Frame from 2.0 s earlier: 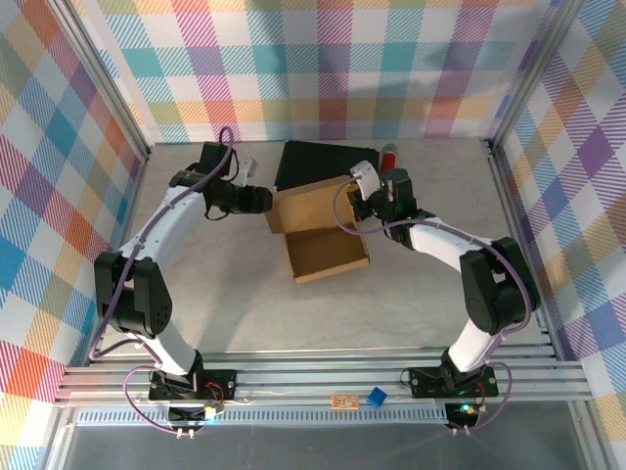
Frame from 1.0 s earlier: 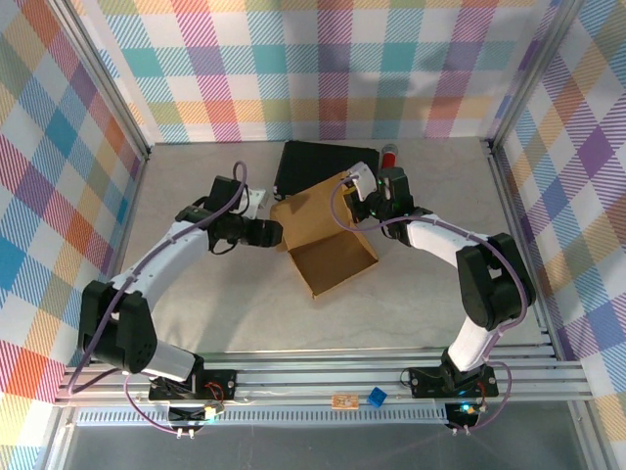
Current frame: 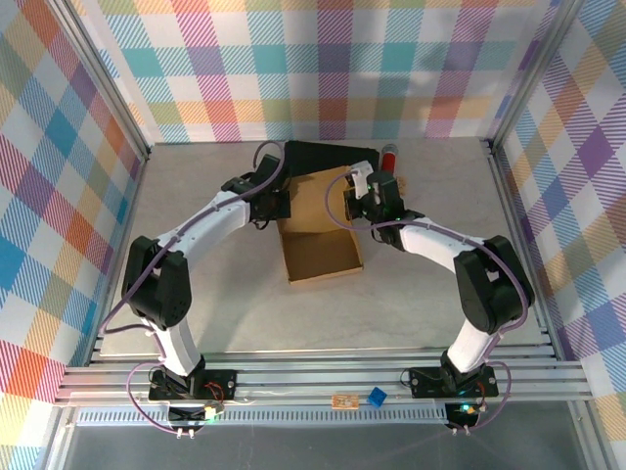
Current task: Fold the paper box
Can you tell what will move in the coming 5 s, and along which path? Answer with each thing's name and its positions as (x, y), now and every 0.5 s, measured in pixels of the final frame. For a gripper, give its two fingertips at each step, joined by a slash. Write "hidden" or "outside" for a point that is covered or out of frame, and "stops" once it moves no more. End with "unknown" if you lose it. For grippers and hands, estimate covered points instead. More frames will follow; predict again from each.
brown cardboard box: (319, 226) (306, 224) (306, 225) (309, 228) (311, 229) (311, 231) (310, 232) (310, 234) stops
robot's left gripper: (276, 210)/(277, 210) (270, 199)/(271, 199) (268, 201)/(268, 201) (267, 207)/(268, 207) (272, 206)/(272, 206) (275, 209)/(275, 209) (276, 208)/(277, 208) (273, 209)/(288, 207) (275, 219)/(295, 213) (280, 230)/(296, 224) (281, 245)/(291, 240)
robot's right gripper: (346, 192)/(346, 192) (335, 196)/(349, 195) (353, 158)/(374, 166) (354, 169)/(366, 185) (345, 184)/(354, 199) (343, 196)/(351, 210) (339, 199)/(345, 210) (340, 206)/(344, 214) (341, 208)/(344, 214) (339, 208)/(343, 215) (339, 215)/(343, 222)

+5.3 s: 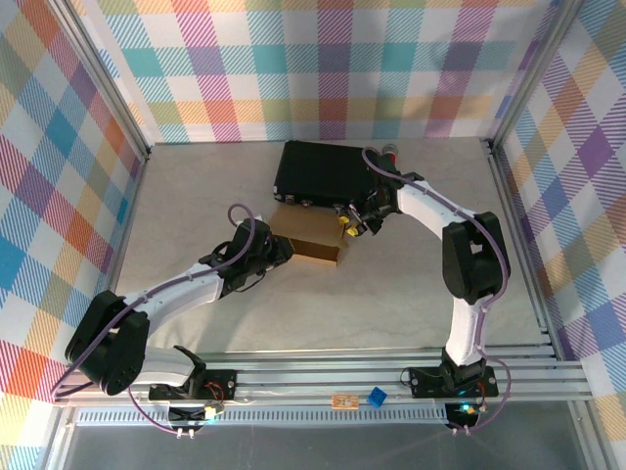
brown cardboard box: (309, 235) (307, 236) (306, 236) (306, 236) (306, 238) (306, 242) (306, 242) (304, 240) (302, 238) (299, 236) (295, 234)
robot's left gripper: (280, 252)/(289, 248) (279, 261)/(289, 255) (256, 254)/(273, 239) (252, 237)/(268, 224) (256, 260)/(269, 251) (251, 250)/(268, 238) (264, 238)/(276, 232) (266, 236)/(271, 233) (264, 235)/(266, 234) (261, 235)/(262, 235) (257, 235)/(262, 233)
robot's right gripper: (341, 224)/(346, 230) (341, 229)/(346, 234) (342, 226)/(347, 230) (342, 224)/(348, 230) (344, 235)/(350, 240) (343, 240)/(354, 248) (344, 234)/(357, 244) (337, 234)/(350, 245) (333, 235)/(345, 246) (325, 229)/(334, 240) (318, 227)/(324, 236)

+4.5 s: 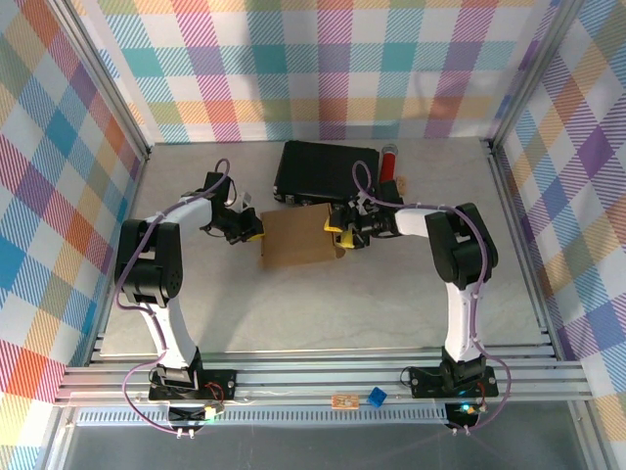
brown cardboard box: (299, 236) (295, 234) (296, 223) (300, 221) (302, 227) (307, 227) (307, 228) (301, 241) (292, 258) stops
robot's left gripper: (261, 235)/(262, 235) (257, 236)/(262, 233) (236, 221)/(247, 204) (254, 234)/(256, 210) (273, 245)/(271, 223) (277, 234)/(276, 222) (277, 237)/(275, 225) (266, 255)/(265, 243) (255, 267)/(256, 255) stops
robot's right gripper: (325, 229)/(334, 240) (319, 227)/(324, 235) (322, 217)/(326, 227) (329, 212)/(333, 223) (331, 220)/(335, 231) (336, 218)/(340, 232) (339, 217)/(348, 239) (369, 188)/(379, 197) (352, 238)/(358, 233) (341, 243)/(346, 236) (338, 242)/(341, 239)

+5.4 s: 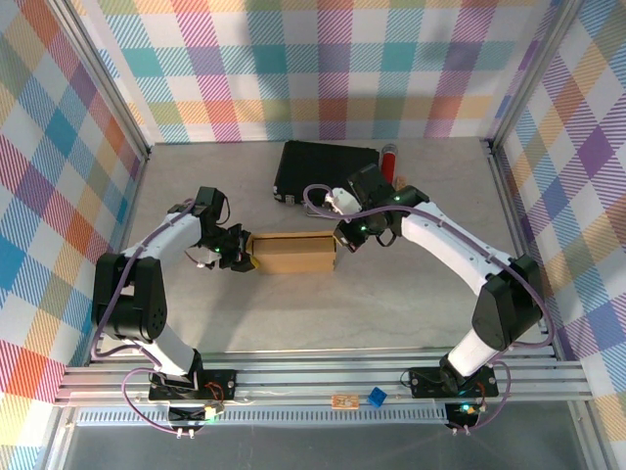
robot's left gripper: (256, 265)/(256, 253) (257, 262)/(256, 251) (258, 261)/(257, 250) (259, 260)/(257, 250) (259, 259)/(257, 249) (253, 250)/(252, 226) (217, 238)/(225, 214) (228, 233)/(240, 230) (240, 229)/(252, 232) (238, 238)/(250, 242) (247, 238)/(254, 241)
robot's right gripper: (338, 237)/(338, 237) (334, 231)/(334, 231) (332, 227)/(332, 227) (332, 227)/(332, 227) (332, 228)/(332, 228) (331, 227)/(331, 227) (331, 225)/(331, 225) stops

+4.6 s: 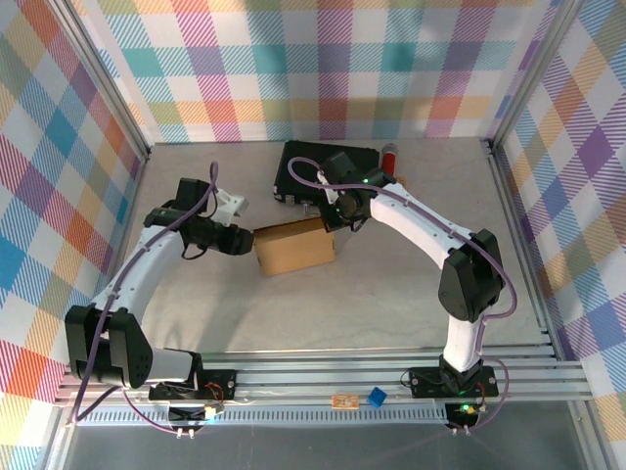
brown cardboard box: (294, 246) (295, 246) (295, 246) (295, 245) (294, 244) (296, 245) (298, 246) (299, 246) (302, 246) (307, 245) (310, 246)
robot's left gripper: (242, 241)/(252, 244) (245, 237)/(255, 240) (242, 234)/(251, 237) (248, 235)/(252, 236) (251, 233)/(251, 233) (255, 233)/(255, 233) (256, 234)/(256, 234) (259, 234)/(259, 234) (263, 231)/(263, 231) (268, 229)/(268, 229) (275, 228)/(275, 228)
robot's right gripper: (331, 222)/(331, 222) (331, 222)/(331, 222) (331, 221)/(331, 221) (331, 222)/(331, 222) (331, 222)/(331, 222) (333, 221)/(333, 221) (334, 221)/(334, 221) (336, 220)/(336, 220) (339, 220)/(339, 220) (342, 219)/(342, 219) (346, 218)/(346, 218)

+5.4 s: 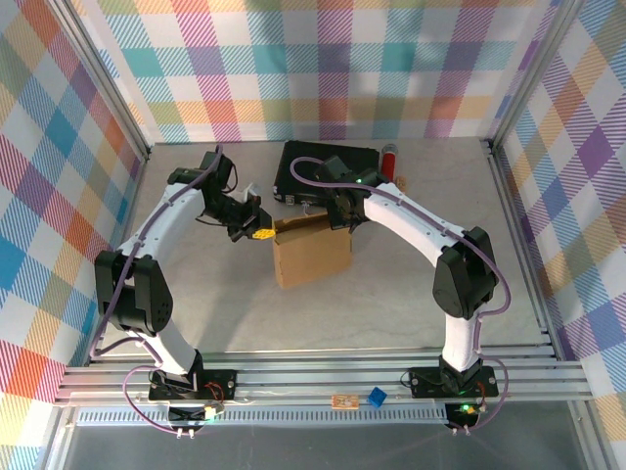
brown cardboard box: (312, 250) (314, 255) (313, 255) (312, 255) (312, 249) (313, 240) (313, 231) (316, 238) (320, 246) stops
robot's left gripper: (275, 233)/(275, 233) (279, 238)/(279, 238) (277, 237)/(277, 237) (274, 239)/(274, 239) (279, 216)/(279, 216) (278, 214)/(278, 214) (272, 216)/(272, 216) (273, 227)/(273, 227) (279, 232)/(279, 232) stops
robot's right gripper: (346, 219)/(346, 219) (348, 221)/(348, 221) (347, 223)/(347, 223) (346, 222)/(346, 222) (354, 209)/(354, 209) (354, 206)/(354, 206) (352, 206)/(352, 206) (352, 208)/(352, 208) (354, 213)/(354, 213) (356, 215)/(356, 215) (352, 216)/(362, 215)

